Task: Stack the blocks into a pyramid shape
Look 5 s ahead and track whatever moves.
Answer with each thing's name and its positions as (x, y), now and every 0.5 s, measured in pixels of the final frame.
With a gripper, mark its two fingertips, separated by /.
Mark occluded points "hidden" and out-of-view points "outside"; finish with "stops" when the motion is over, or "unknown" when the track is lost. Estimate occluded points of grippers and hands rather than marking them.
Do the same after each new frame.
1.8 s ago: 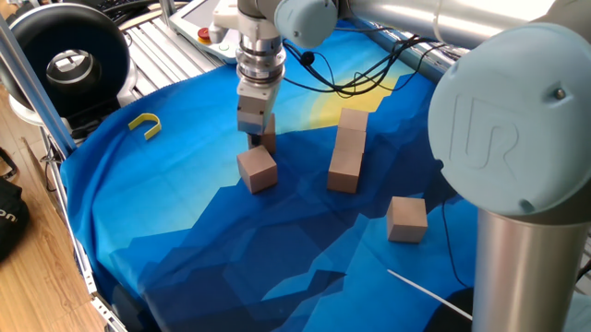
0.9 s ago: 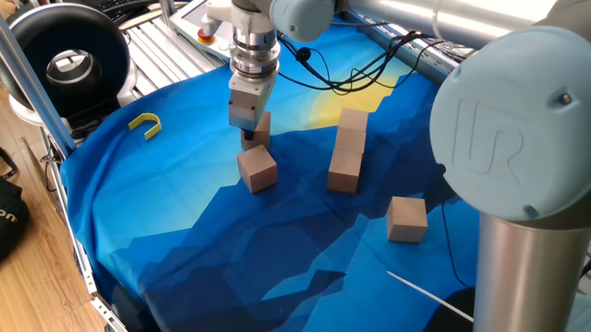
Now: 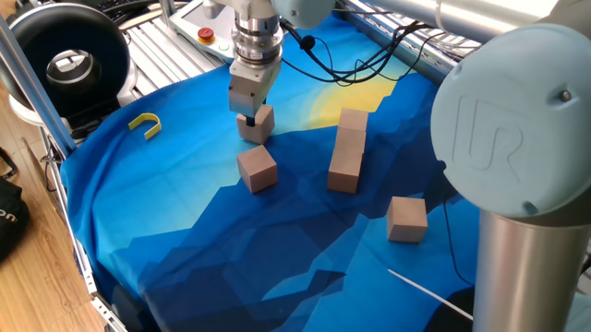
wooden cube block: (256, 124) (253, 125) (253, 127) (250, 130) (250, 129) (250, 129) (249, 130) (248, 134) stops
robot gripper: (250, 126)/(262, 104) (248, 128)/(261, 106) (249, 136)/(265, 111) (243, 138)/(260, 113) (235, 140)/(260, 111) (226, 140)/(256, 110) (217, 139)/(249, 112) (215, 141)/(247, 116) (216, 142)/(246, 116) (223, 142)/(247, 117) (233, 142)/(249, 118)

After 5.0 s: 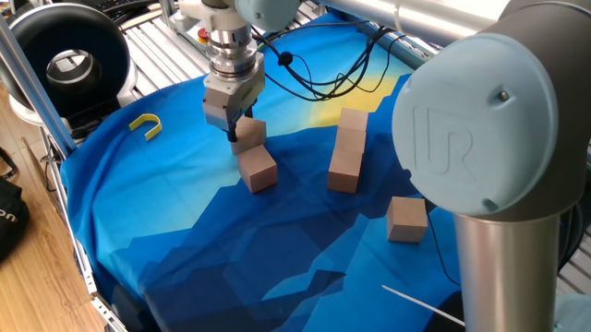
wooden cube block: (248, 136) (248, 136) (248, 136) (249, 137) (248, 138) (247, 138) (247, 133) (251, 117) (261, 105) (270, 108) (270, 107)
robot gripper: (233, 142)/(249, 118) (235, 145)/(251, 120) (237, 146)/(253, 121) (238, 147)/(253, 122) (237, 147)/(253, 122) (234, 147)/(252, 122) (234, 142)/(253, 118) (238, 124)/(257, 101) (255, 100)/(272, 80) (273, 86)/(286, 72) (274, 82)/(282, 72)

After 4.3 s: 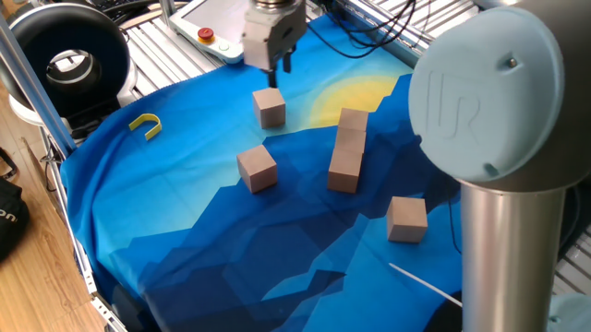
robot gripper: (273, 88)/(287, 72) (274, 84)/(284, 72) (274, 80)/(280, 73) (274, 76)/(277, 73) (255, 72)/(259, 69) (234, 73)/(237, 70) (220, 73)/(224, 72) (216, 77)/(221, 75) (214, 80)/(218, 78) (212, 83)/(217, 81) (211, 84)/(215, 82)

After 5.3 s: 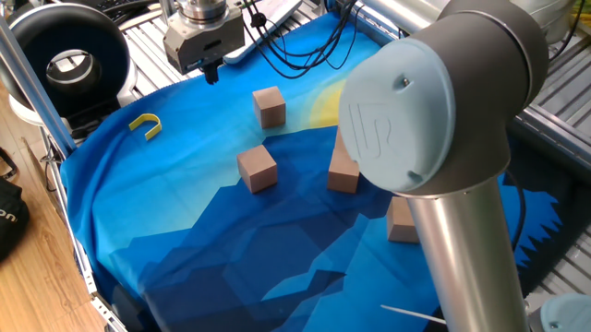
robot gripper: (211, 85)/(215, 83) (208, 81)/(213, 79) (208, 79)/(213, 77) (211, 83)/(215, 81) (223, 96)/(227, 94) (237, 108)/(242, 106) (242, 109)/(246, 107) (246, 100)/(248, 97) (259, 86)/(259, 82) (266, 83)/(265, 79) (268, 88)/(267, 84)

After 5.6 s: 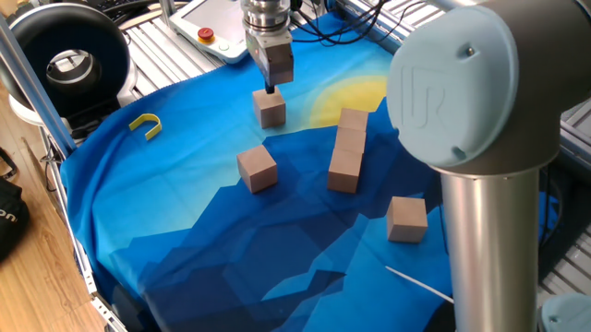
robot gripper: (271, 94)/(269, 89) (273, 96)/(265, 83) (276, 101)/(259, 76) (277, 106)/(257, 79) (277, 111)/(259, 85) (278, 116)/(262, 91) (277, 118)/(262, 92) (276, 118)/(261, 93) (276, 119)/(262, 94) stops

